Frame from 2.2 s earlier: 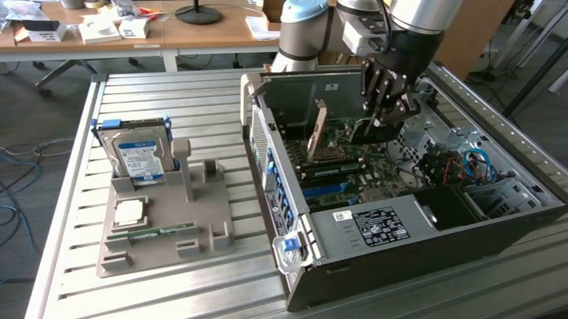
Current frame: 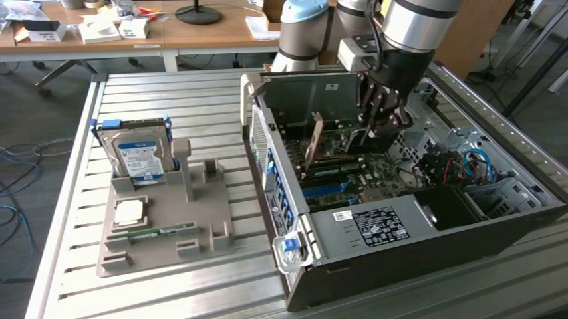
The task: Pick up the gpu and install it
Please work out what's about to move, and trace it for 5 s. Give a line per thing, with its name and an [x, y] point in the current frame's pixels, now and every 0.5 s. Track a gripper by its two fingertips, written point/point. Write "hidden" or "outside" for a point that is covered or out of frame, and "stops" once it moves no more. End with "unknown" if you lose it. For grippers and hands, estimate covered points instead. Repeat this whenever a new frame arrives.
graphics card with metal bracket: [351, 143] [350, 145] [349, 147] [348, 149] [347, 150] [346, 151] [345, 152] [343, 155] [342, 156] stops
gripper: [358, 149]/[362, 156] [357, 150]/[361, 157] [357, 151]/[361, 158] [356, 153]/[360, 160] [355, 156]/[359, 163] [355, 157]/[358, 164] [352, 157]/[356, 164] [351, 160]/[355, 167] [350, 162]/[353, 169] [348, 163]/[352, 170] [347, 166]/[350, 173]

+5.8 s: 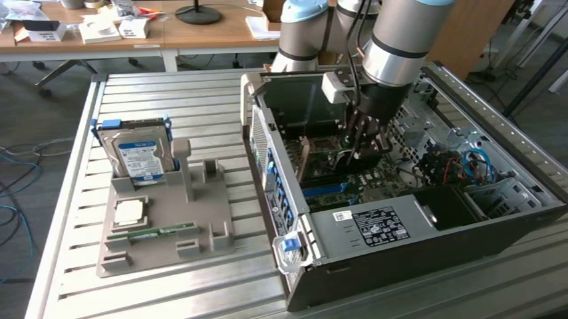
gripper: [345, 168]/[349, 175] [343, 169]/[346, 176] [341, 169]/[345, 176] [341, 169]/[344, 176] [341, 170]/[344, 177] [340, 171]/[343, 178] [339, 172]/[342, 179] [337, 173]/[340, 180] [335, 175]/[339, 182] stops

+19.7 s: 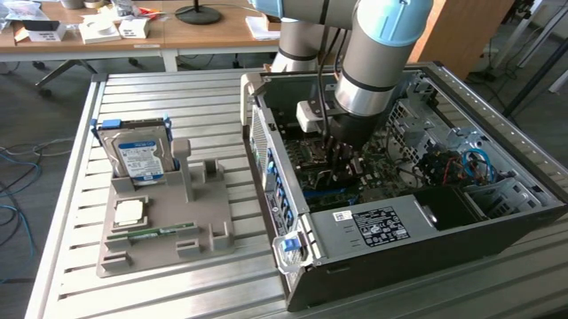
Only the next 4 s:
gripper: [325, 186]/[329, 196] [325, 185]/[329, 196] [324, 183]/[330, 196] [326, 177]/[332, 191] [328, 170]/[335, 183] [331, 161]/[337, 175] [333, 153]/[340, 167] [336, 145]/[343, 159] [339, 137]/[346, 151]

